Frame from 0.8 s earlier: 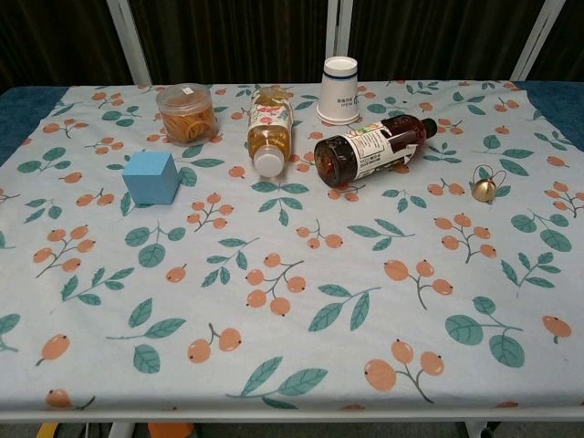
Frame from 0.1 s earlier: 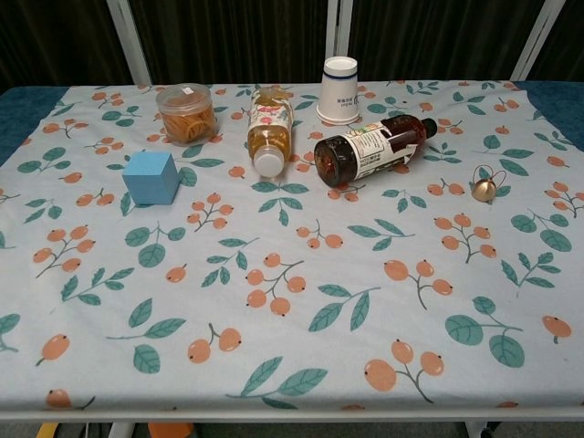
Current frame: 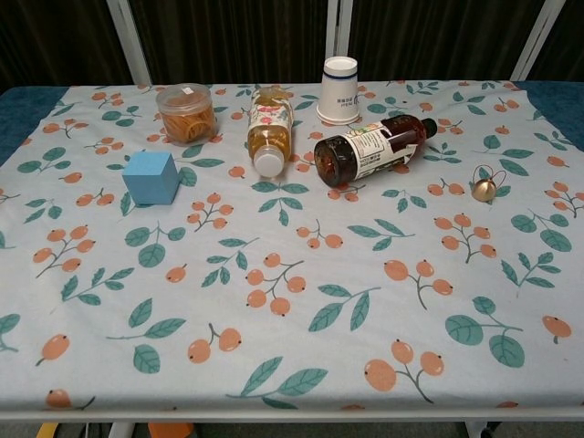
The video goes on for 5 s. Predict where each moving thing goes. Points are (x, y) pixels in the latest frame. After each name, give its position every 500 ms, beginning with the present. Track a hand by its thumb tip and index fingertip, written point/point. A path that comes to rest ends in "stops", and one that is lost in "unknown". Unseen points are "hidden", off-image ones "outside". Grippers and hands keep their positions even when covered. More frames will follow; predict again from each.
small golden bell with red string: (485, 190) (485, 190) (485, 190) (485, 190) (485, 190) (485, 190) (485, 190) (485, 190) (483, 184) (502, 135) (544, 103)
robot hand: outside (582, 170)/(542, 105) (527, 193)/(473, 125) (515, 193)/(474, 148) (503, 191)/(476, 168) (498, 185)/(484, 172) (495, 184)/(486, 176) (492, 183)/(487, 178) (492, 176)/(488, 171) (517, 126)/(512, 121) (559, 91)/(555, 86)

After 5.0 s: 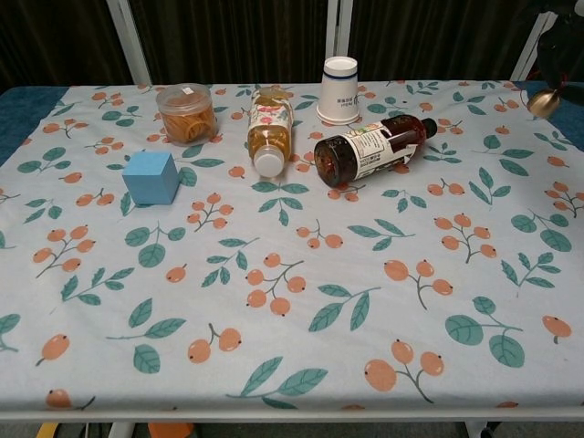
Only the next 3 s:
small golden bell with red string: (544, 103) (559, 120) (570, 152) (551, 165) (517, 185) (496, 200) (496, 200)
robot hand: (559, 91)/(555, 86) (575, 109)/(571, 104) (582, 145)/(582, 138) (566, 158)/(563, 153) (529, 178)/(525, 173) (507, 193)/(501, 186) (510, 194)/(501, 185)

